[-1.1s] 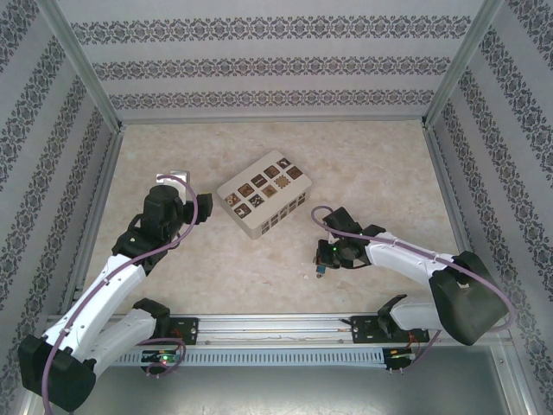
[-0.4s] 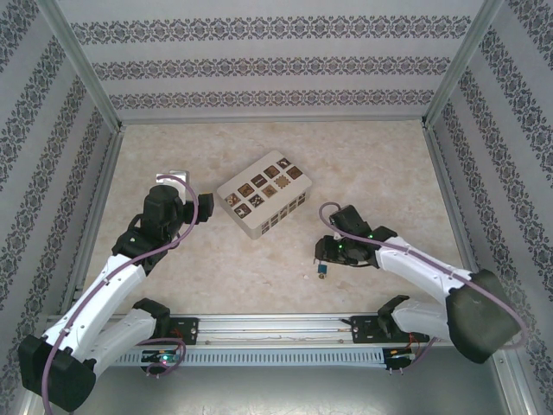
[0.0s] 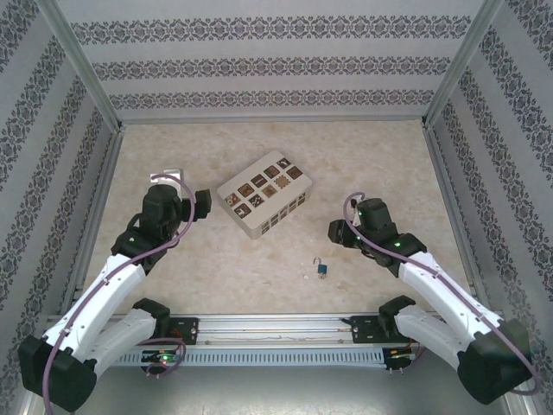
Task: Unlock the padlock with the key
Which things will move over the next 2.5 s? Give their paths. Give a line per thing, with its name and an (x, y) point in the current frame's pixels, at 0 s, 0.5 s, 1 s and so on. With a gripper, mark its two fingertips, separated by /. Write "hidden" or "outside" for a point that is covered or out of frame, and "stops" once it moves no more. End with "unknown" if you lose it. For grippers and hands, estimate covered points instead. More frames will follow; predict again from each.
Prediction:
robot's left gripper: (169, 192)/(202, 192) (155, 193)/(188, 186) (151, 194)/(184, 190) (154, 201)/(185, 196) (160, 195)/(190, 193) (158, 193)/(187, 191)
robot's right gripper: (332, 229)/(346, 231) (350, 207)/(375, 209) (363, 196)/(392, 200) (362, 193)/(391, 196) (360, 190)/(388, 192) (360, 187)/(389, 189)

